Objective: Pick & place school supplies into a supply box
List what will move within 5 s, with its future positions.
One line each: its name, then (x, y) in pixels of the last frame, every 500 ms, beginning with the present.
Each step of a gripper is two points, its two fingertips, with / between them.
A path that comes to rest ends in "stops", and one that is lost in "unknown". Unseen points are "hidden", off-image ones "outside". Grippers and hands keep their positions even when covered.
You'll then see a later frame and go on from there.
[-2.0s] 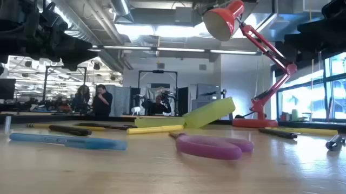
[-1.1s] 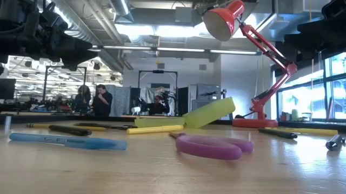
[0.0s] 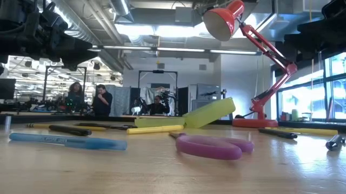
robot's left gripper: (98, 55)/(92, 47) (98, 55)/(92, 47) (98, 55)/(92, 47) (98, 55)/(92, 47) (98, 55)/(92, 47) (98, 54)/(93, 45) (111, 71)/(109, 66) (117, 108)/(110, 105) (118, 128)/(111, 130) (116, 129)/(113, 129) (116, 128)/(114, 129)
robot's right gripper: (298, 29)/(285, 38) (298, 29)/(285, 38) (298, 29)/(285, 38) (298, 28)/(285, 38) (298, 27)/(285, 39) (293, 30)/(282, 42) (279, 41)/(275, 49) stops

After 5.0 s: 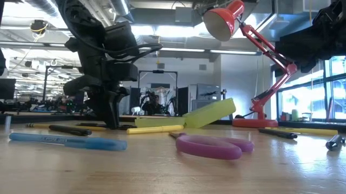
black scissors: (108, 127) (139, 97) (186, 71) (198, 87) (203, 93) (206, 97) (206, 98) (200, 110) (199, 114) stops
robot's left gripper: (115, 129)/(114, 129) (151, 95)/(150, 95) (195, 63)/(195, 65) (204, 86)/(203, 87) (210, 90)/(210, 91) (210, 94)/(210, 94) (210, 95)/(209, 96) (205, 114)/(204, 115) (205, 115)/(204, 116) (209, 113)/(208, 115) (209, 109)/(206, 114)

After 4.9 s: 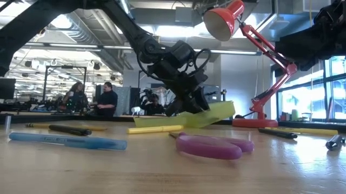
robot's left gripper: (209, 111)/(206, 116) (213, 87)/(214, 87) (175, 110)/(174, 110) (160, 117)/(161, 117) (148, 128)/(149, 128) (158, 104)/(158, 102) (164, 75)/(164, 72) (166, 56)/(165, 52) (168, 50)/(167, 46) (167, 51)/(167, 46) (167, 53)/(166, 49)
robot's right gripper: (279, 41)/(275, 49) (275, 46)/(274, 53) (276, 39)/(274, 45) (276, 40)/(274, 46) (276, 40)/(274, 46) (277, 41)/(275, 47) (305, 85)/(309, 90) (311, 107)/(315, 108) (312, 121)/(316, 121) (315, 134)/(318, 132) (316, 136)/(316, 136)

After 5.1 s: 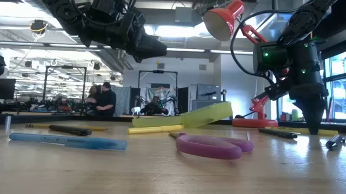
yellow highlighter: (303, 131) (297, 122) (238, 86) (201, 81) (207, 111) (207, 112) hidden hidden hidden hidden hidden
robot's right gripper: (316, 136)/(316, 136) (309, 124)/(309, 124) (231, 83)/(232, 84) (204, 92)/(206, 93) (210, 117)/(212, 117) (210, 117)/(212, 117) (207, 116)/(213, 116) (213, 86)/(218, 87) (239, 83)/(244, 86) (241, 90)/(247, 93) (239, 89)/(244, 92)

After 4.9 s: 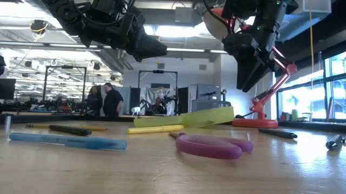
black pen: (278, 133) (278, 133) (278, 133) (278, 133) (278, 133) (280, 132) (278, 127) (248, 100) (224, 93) (215, 109) (212, 118)
robot's left gripper: (167, 53)/(166, 49) (167, 53)/(166, 49) (167, 53)/(166, 49) (167, 53)/(166, 49) (165, 57)/(165, 53) (165, 57)/(165, 53) (165, 57)/(165, 53) (165, 57)/(165, 53) (165, 58)/(165, 54) (164, 61)/(163, 57) (163, 62)/(163, 58)
robot's right gripper: (239, 89)/(244, 92) (239, 89)/(245, 92) (240, 97)/(248, 99) (263, 116)/(273, 119) (272, 140)/(283, 141) (281, 142)/(284, 142) (282, 134)/(284, 134) (252, 104)/(254, 105) (213, 82)/(214, 82) (211, 110)/(212, 111) (210, 121)/(212, 121)

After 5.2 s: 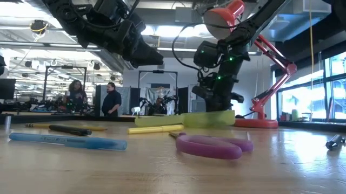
robot's left gripper: (163, 63)/(162, 59) (162, 65)/(161, 61) (162, 64)/(161, 61) (162, 64)/(161, 61) (162, 64)/(162, 60) (162, 64)/(162, 59) (164, 62)/(164, 53) (157, 72)/(162, 65) (171, 111)/(180, 111) (164, 125)/(174, 128) (165, 136)/(170, 137)
robot's right gripper: (208, 120)/(213, 120) (199, 92)/(205, 94) (194, 81)/(199, 82) (201, 78)/(203, 80) (230, 71)/(227, 75) (263, 74)/(254, 78) (263, 75)/(254, 78) (263, 77)/(254, 81) stops

